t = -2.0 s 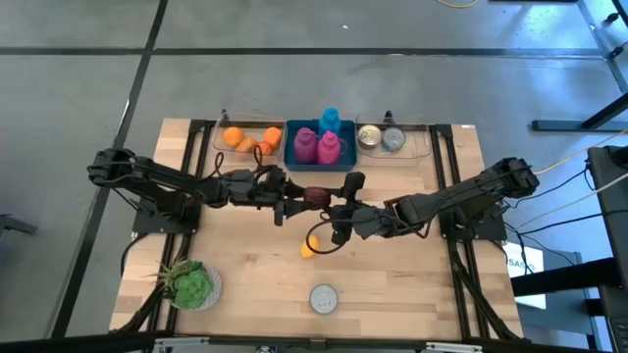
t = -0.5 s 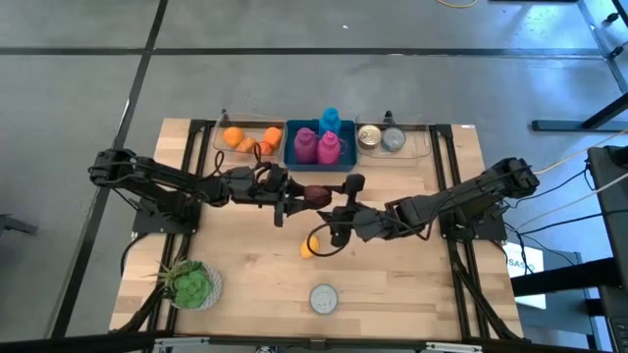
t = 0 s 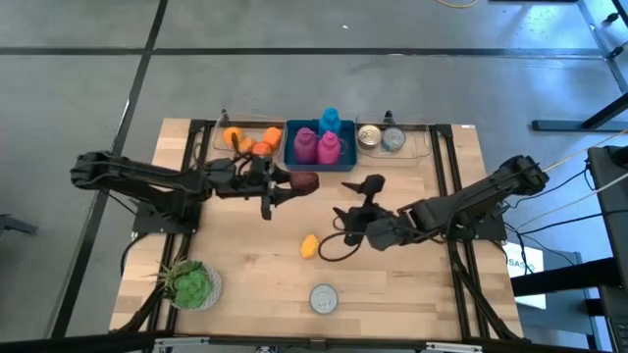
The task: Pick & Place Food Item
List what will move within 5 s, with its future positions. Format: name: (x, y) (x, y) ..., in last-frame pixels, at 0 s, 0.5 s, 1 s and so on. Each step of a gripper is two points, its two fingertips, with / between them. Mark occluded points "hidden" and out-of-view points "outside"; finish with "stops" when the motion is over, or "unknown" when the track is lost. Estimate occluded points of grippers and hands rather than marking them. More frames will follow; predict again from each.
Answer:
dark red fruit: (304, 182) (279, 176) (259, 176) (251, 163) (238, 146) (242, 133) (251, 130) (251, 132) (251, 134) stops
robot's left gripper: (302, 176)/(302, 186) (277, 170)/(278, 182) (258, 171)/(259, 182) (248, 159)/(253, 169) (235, 147)/(243, 152) (236, 131)/(246, 137) (246, 125)/(255, 130) (247, 126)/(256, 130) (245, 128)/(254, 132) stops
robot's right gripper: (333, 208)/(341, 184) (353, 204)/(364, 180) (358, 209)/(367, 187) (363, 221)/(366, 198) (366, 226)/(367, 202) stops

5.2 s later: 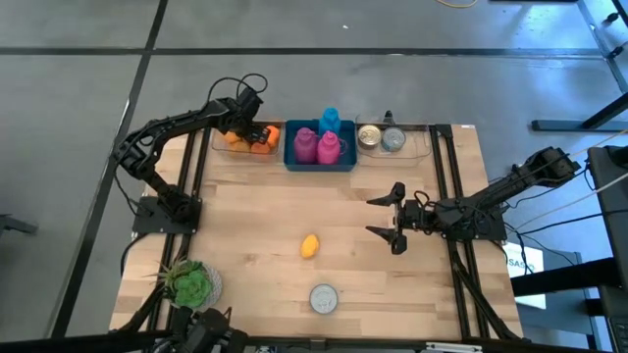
robot's left gripper: (241, 127)/(254, 133) (242, 118)/(255, 124) (268, 117)/(278, 129) (280, 160)/(284, 174) (282, 188)/(283, 203) (288, 183)/(289, 201) (251, 177)/(252, 196) (252, 187)/(252, 206) (249, 187)/(249, 204) (264, 206)/(262, 222) (286, 219)/(285, 236)
robot's right gripper: (366, 227)/(366, 203) (365, 227)/(366, 203) (365, 225)/(367, 201) (365, 225)/(367, 201) (364, 219)/(366, 196) (364, 219)/(366, 196) (364, 219)/(366, 197) (363, 215)/(366, 194) stops

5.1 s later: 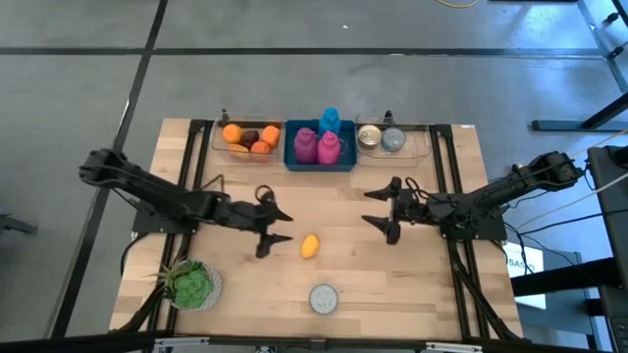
yellow mango: (309, 246) (309, 246) (311, 245) (315, 244) (314, 244) (314, 243) (316, 242) (318, 242) (323, 240) (325, 237) (321, 226)
robot's left gripper: (292, 223)/(291, 239) (311, 234)/(313, 250) (309, 235)/(317, 248) (314, 241)/(323, 253) (312, 241)/(322, 252) (309, 237)/(320, 250) (306, 241)/(317, 251) (309, 251)/(320, 261) (314, 245)/(326, 254) (317, 241)/(324, 247) (319, 241)/(323, 246)
robot's right gripper: (361, 216)/(364, 195) (362, 226)/(362, 204) (363, 234)/(363, 212) (366, 242)/(364, 220) (368, 248)/(365, 225) stops

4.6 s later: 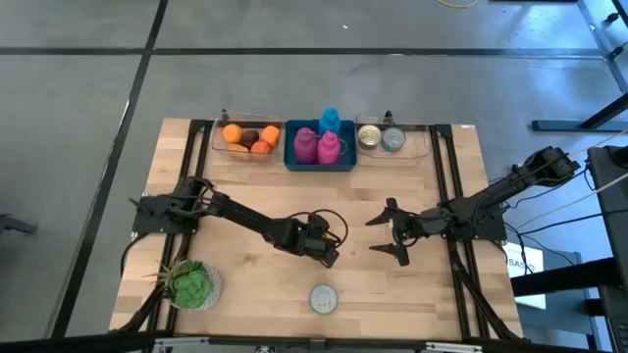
yellow mango: (325, 237) (321, 224) (316, 210) (312, 196) (333, 191) (346, 184) (317, 181) (286, 179) (260, 167) (233, 155) (233, 146)
robot's left gripper: (318, 241)/(324, 246) (320, 240)/(324, 245) (321, 217)/(326, 222) (305, 201)/(310, 207) (331, 202)/(333, 209) (341, 187)/(344, 194) (316, 171)/(319, 179) (284, 185)/(286, 192) (259, 180)/(260, 187) (238, 165)/(240, 172) (227, 150)/(231, 155)
robot's right gripper: (369, 248)/(366, 226) (369, 248)/(366, 226) (369, 248)/(366, 225) (369, 247)/(366, 224) (368, 246)/(365, 224) (369, 248)/(365, 226) (369, 250)/(365, 227) (368, 246)/(364, 224) (366, 241)/(363, 219) (364, 234)/(362, 213) (362, 230)/(361, 209)

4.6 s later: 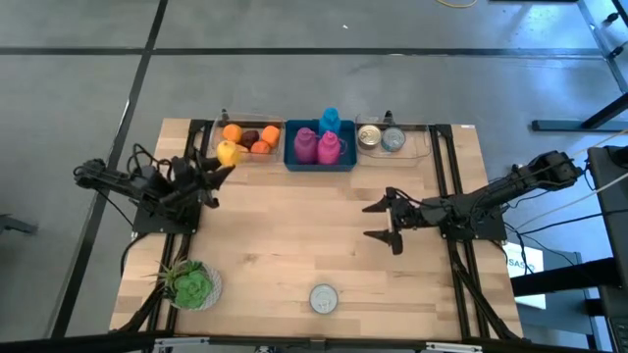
yellow mango: (228, 153) (235, 144) (241, 135) (248, 126) (256, 125) (259, 127) (259, 128) stops
robot's left gripper: (235, 161)/(238, 167) (226, 149)/(231, 153) (232, 138)/(238, 142) (244, 129)/(250, 133) (251, 130)/(256, 132) (254, 132)/(260, 135) (252, 134)/(259, 136) (250, 132)/(261, 136) (249, 126)/(260, 131) (274, 130)/(281, 139) (288, 171)/(289, 184)
robot's right gripper: (363, 233)/(362, 211) (362, 230)/(361, 208) (362, 227)/(361, 205) (362, 227)/(361, 205) (362, 227)/(361, 205) (362, 227)/(361, 205) (362, 227)/(361, 205) (362, 227)/(361, 205) (362, 227)/(361, 205) (361, 226)/(361, 204) (360, 216)/(363, 195)

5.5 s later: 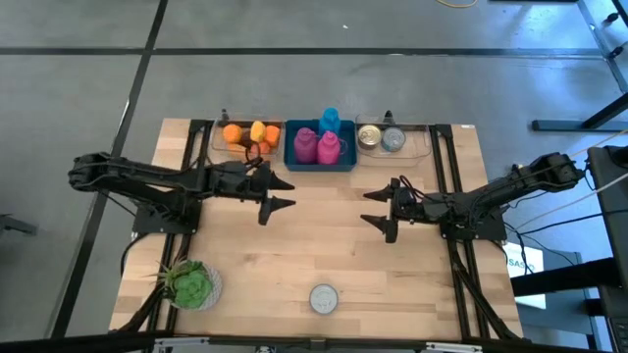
robot's left gripper: (294, 186)/(295, 199) (299, 194)/(297, 208) (263, 190)/(259, 206) (247, 191)/(244, 206) (256, 209)/(251, 222) (265, 226)/(258, 239) (267, 230)/(261, 243) (268, 234)/(263, 247) stops
robot's right gripper: (360, 215)/(363, 196) (360, 213)/(363, 194) (360, 213)/(363, 194) (360, 215)/(363, 196) (357, 216)/(358, 195) (331, 249)/(330, 228) (320, 290)/(319, 268) (322, 291)/(322, 269) (323, 287)/(324, 268) (326, 291)/(326, 274) (328, 290)/(327, 277)

